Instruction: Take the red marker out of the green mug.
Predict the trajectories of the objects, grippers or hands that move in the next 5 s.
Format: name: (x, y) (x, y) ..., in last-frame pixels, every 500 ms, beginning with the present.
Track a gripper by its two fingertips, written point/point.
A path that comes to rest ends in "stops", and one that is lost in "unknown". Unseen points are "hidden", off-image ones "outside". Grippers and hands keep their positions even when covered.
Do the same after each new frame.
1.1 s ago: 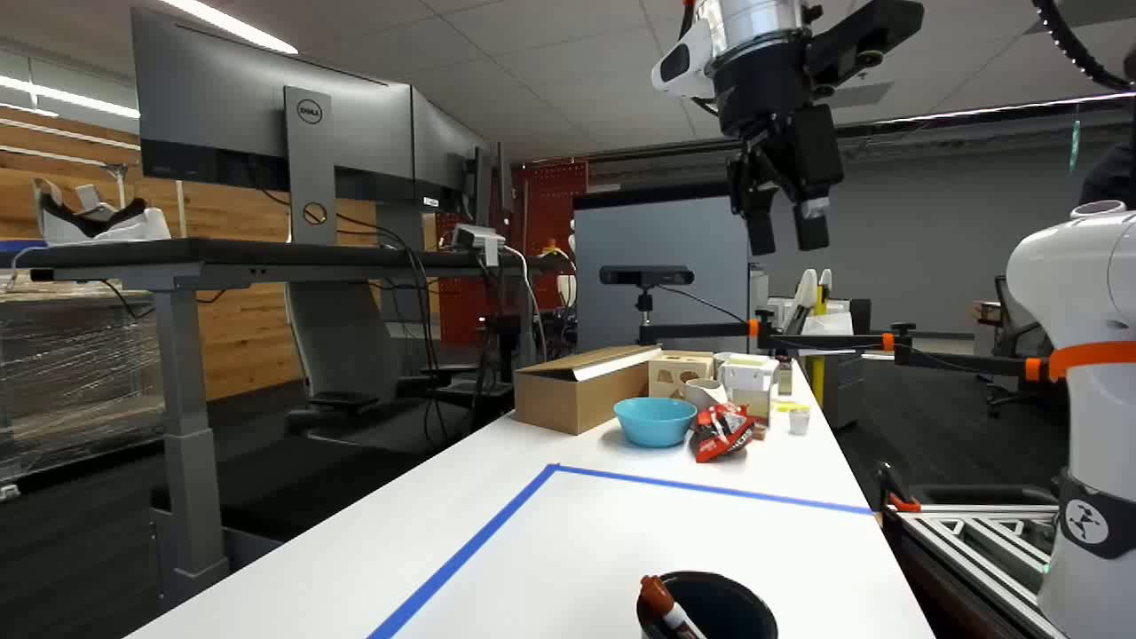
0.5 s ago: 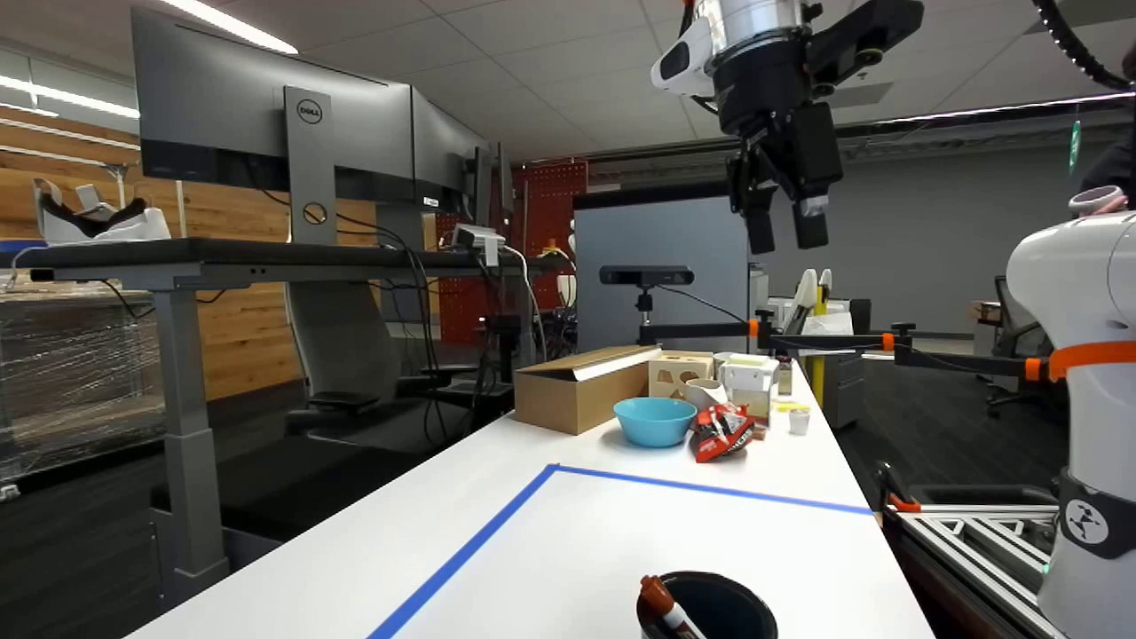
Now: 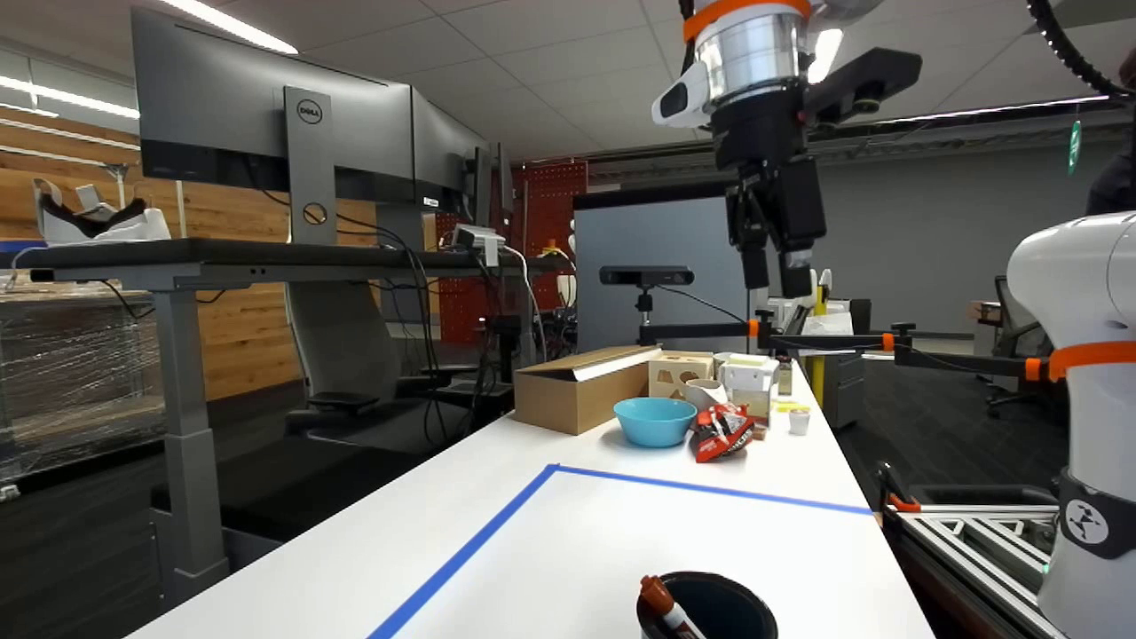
gripper: (756, 288)/(793, 297) (747, 370)/(770, 404) (720, 403)/(734, 446) (693, 454)/(701, 509) (685, 502)/(694, 572) (690, 543)/(696, 592) (691, 565)/(694, 588) (694, 580)/(700, 621) (676, 598)/outside (658, 626)/outside (653, 628)/outside

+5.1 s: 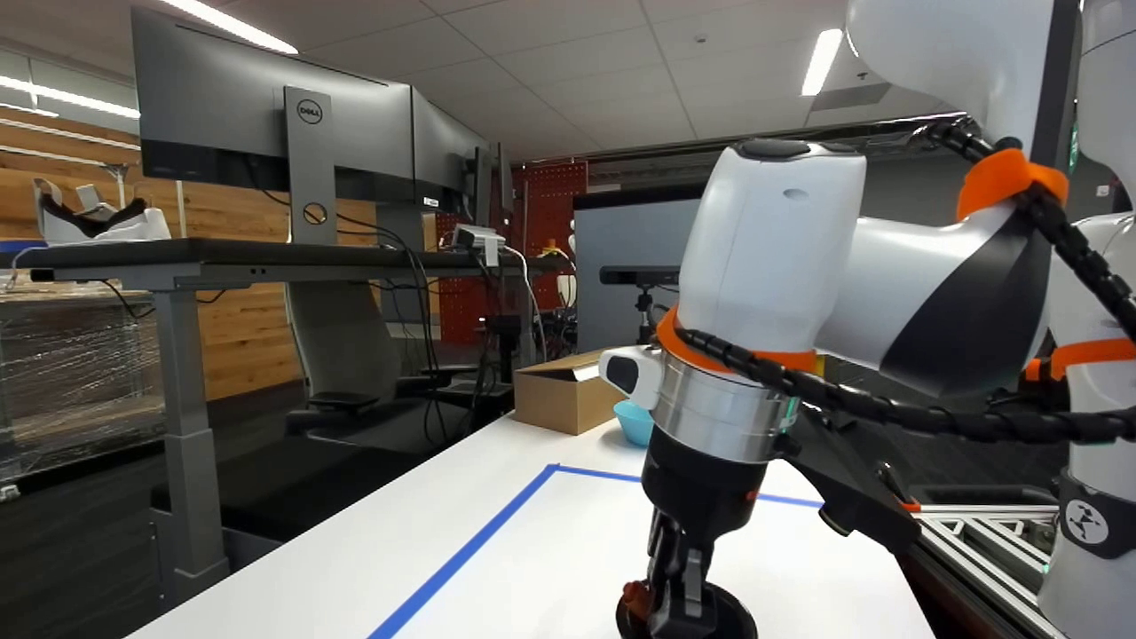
red marker: (673, 635) (657, 554) (639, 426) (654, 447) (629, 505) (595, 572) (560, 578) (555, 584) (563, 564) (569, 548) (575, 531)
gripper: (651, 625)/outside (629, 537)/(627, 554) (617, 412)/(612, 422) (633, 420)/(628, 429) (625, 502)/(622, 515) (578, 563)/(575, 578) (543, 569)/(538, 584) (531, 560)/(512, 610) (517, 500)/(481, 566) (576, 401)/(538, 451) (677, 401)/(657, 432)

